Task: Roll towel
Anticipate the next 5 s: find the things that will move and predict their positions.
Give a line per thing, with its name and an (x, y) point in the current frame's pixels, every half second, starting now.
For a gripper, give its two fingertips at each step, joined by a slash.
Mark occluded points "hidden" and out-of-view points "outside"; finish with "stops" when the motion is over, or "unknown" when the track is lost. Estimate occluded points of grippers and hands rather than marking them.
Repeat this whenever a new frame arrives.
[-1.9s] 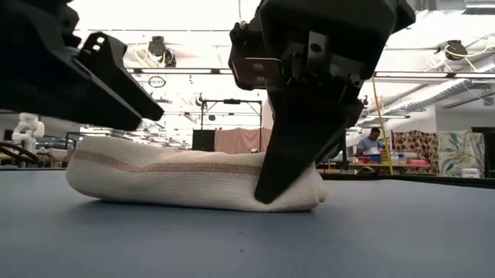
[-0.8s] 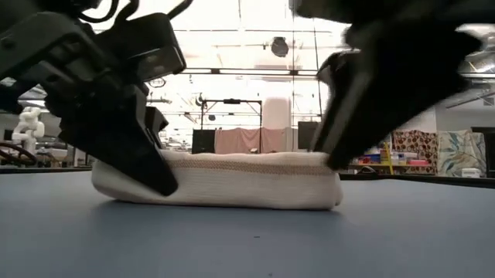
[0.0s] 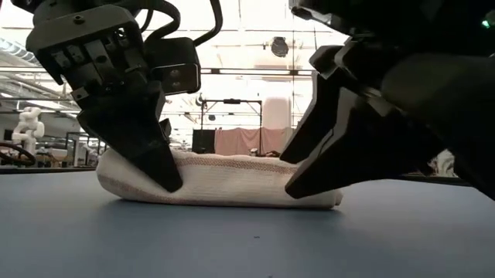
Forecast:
white towel with red stripes: (218, 180) (215, 181) (213, 179) (210, 177) (211, 178) (216, 180) (214, 177) (208, 176) (202, 175) (193, 172) (190, 171)
robot's left gripper: (172, 207)/(169, 203) (173, 207)/(169, 204) (175, 159)/(165, 148) (156, 105)/(134, 98) (166, 149)/(143, 173) (158, 193)/(152, 200) (144, 194)/(140, 197) (139, 198)/(133, 201) (140, 196)/(135, 201) (125, 144)/(104, 145) (145, 133)/(115, 154)
robot's right gripper: (290, 188)/(284, 161) (288, 205)/(285, 182) (294, 227)/(292, 220) (295, 219)/(293, 218) (291, 213)/(289, 214) (293, 191)/(289, 194) (321, 165)/(300, 141) (292, 191)/(283, 161) (286, 207)/(283, 202) (278, 190)/(276, 191) (272, 181)/(272, 185)

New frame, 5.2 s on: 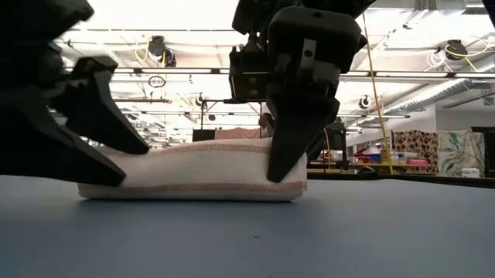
white towel with red stripes: (192, 171) (197, 175) (190, 175) (184, 176) (177, 176) (170, 173) (164, 171) (168, 171) (156, 170) (147, 171) (138, 172)
robot's left gripper: (151, 154)/(129, 180) (147, 186)/(137, 202) (129, 186)/(123, 193) (126, 188)/(120, 194) (126, 188)/(119, 195) (129, 131)/(115, 135) (121, 134)/(89, 147) (140, 163)/(125, 177) (116, 180)/(112, 182) (96, 188)/(89, 189) (90, 191)/(81, 192)
robot's right gripper: (274, 179)/(274, 183) (276, 180)/(275, 185) (289, 139)/(282, 133) (255, 155)/(256, 141) (253, 204)/(253, 188) (260, 212)/(260, 209) (260, 203)/(260, 206) (258, 193)/(259, 198) (256, 169)/(257, 173) (271, 126)/(264, 115) (248, 138)/(242, 129)

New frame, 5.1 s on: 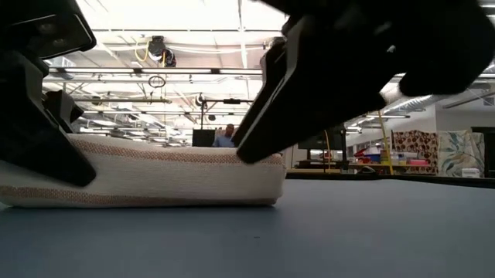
white towel with red stripes: (136, 172) (135, 173) (138, 172) (148, 171) (148, 171) (147, 180) (143, 179) (128, 179) (131, 180) (127, 178) (127, 175)
robot's left gripper: (90, 191)/(80, 192) (90, 191)/(80, 193) (126, 147)/(96, 147) (119, 91)/(64, 77) (110, 95)/(53, 82) (92, 175)/(41, 200) (85, 193)/(69, 201) (67, 187)/(57, 187) (72, 192)/(64, 191) (72, 190)/(63, 189) (106, 118)/(60, 104)
robot's right gripper: (242, 154)/(237, 143) (231, 185)/(230, 183) (251, 196)/(251, 198) (261, 197)/(263, 202) (264, 196)/(266, 202) (260, 197)/(262, 202) (262, 140)/(256, 154) (250, 89)/(239, 94) (218, 170)/(221, 144) (221, 201)/(223, 197) (227, 205)/(229, 211)

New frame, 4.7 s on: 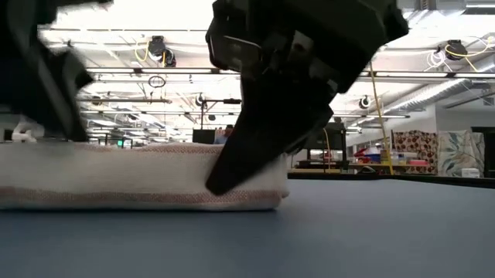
white towel with red stripes: (124, 176) (130, 174) (127, 172) (116, 169) (115, 169) (114, 169) (111, 171) (106, 167) (109, 165) (114, 175) (119, 174)
robot's left gripper: (91, 145)/(71, 136) (102, 144)/(37, 155) (92, 166)/(56, 180) (41, 193)/(25, 195) (37, 199)/(18, 202) (34, 202)/(14, 206) (35, 201)/(16, 205) (68, 174)/(21, 180) (111, 86)/(43, 78) (86, 147)/(34, 170) (58, 183)/(25, 198)
robot's right gripper: (226, 206)/(228, 207) (235, 200)/(238, 210) (237, 197)/(240, 208) (244, 140)/(237, 151) (284, 127)/(266, 109) (242, 167)/(239, 136) (230, 198)/(227, 181) (230, 208)/(229, 204) (233, 196)/(235, 203) (235, 192)/(238, 202) (241, 125)/(239, 148)

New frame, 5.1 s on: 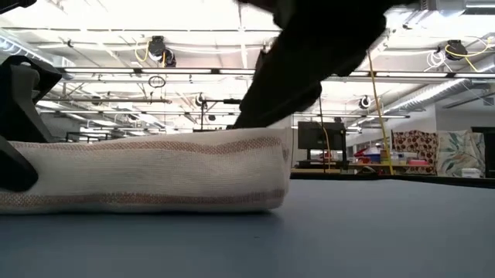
white towel with red stripes: (120, 173) (119, 175) (117, 178) (115, 178) (110, 170) (110, 172) (110, 176) (120, 175) (122, 176) (123, 178) (132, 170)
robot's left gripper: (54, 185)/(21, 200) (51, 205)/(20, 217) (41, 199)/(8, 205) (69, 174)/(34, 177) (85, 144)/(34, 137) (109, 131)/(66, 127) (97, 176)/(77, 189) (96, 196)/(81, 207) (102, 188)/(87, 193) (109, 190)/(94, 193) (134, 139)/(122, 138)
robot's right gripper: (249, 113)/(241, 134) (237, 126)/(234, 114) (212, 180)/(218, 157) (216, 204)/(222, 192) (220, 209)/(224, 211) (223, 202)/(227, 211) (224, 202)/(228, 211) (240, 165)/(230, 163) (238, 153)/(229, 117) (216, 194)/(218, 166) (222, 212)/(224, 206)

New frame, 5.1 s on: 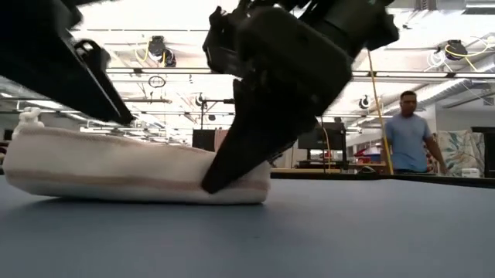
white towel with red stripes: (134, 168) (128, 168) (125, 172) (131, 175) (145, 175) (152, 175) (159, 175) (153, 171) (146, 169) (139, 170) (155, 171)
robot's left gripper: (134, 125)/(118, 121) (103, 124)/(56, 139) (99, 153)/(70, 170) (95, 183)/(82, 191) (104, 194)/(93, 198) (109, 200)/(99, 204) (113, 198)/(103, 201) (131, 122)/(123, 120) (109, 110)/(75, 108) (112, 160)/(68, 196) (107, 180)/(101, 185)
robot's right gripper: (221, 215)/(224, 211) (223, 209)/(227, 217) (225, 204)/(228, 214) (234, 154)/(231, 165) (258, 123)/(245, 110) (248, 174)/(244, 145) (239, 200)/(237, 184) (231, 200)/(231, 199) (237, 199)/(237, 204) (242, 199)/(241, 205) (248, 186)/(243, 192)

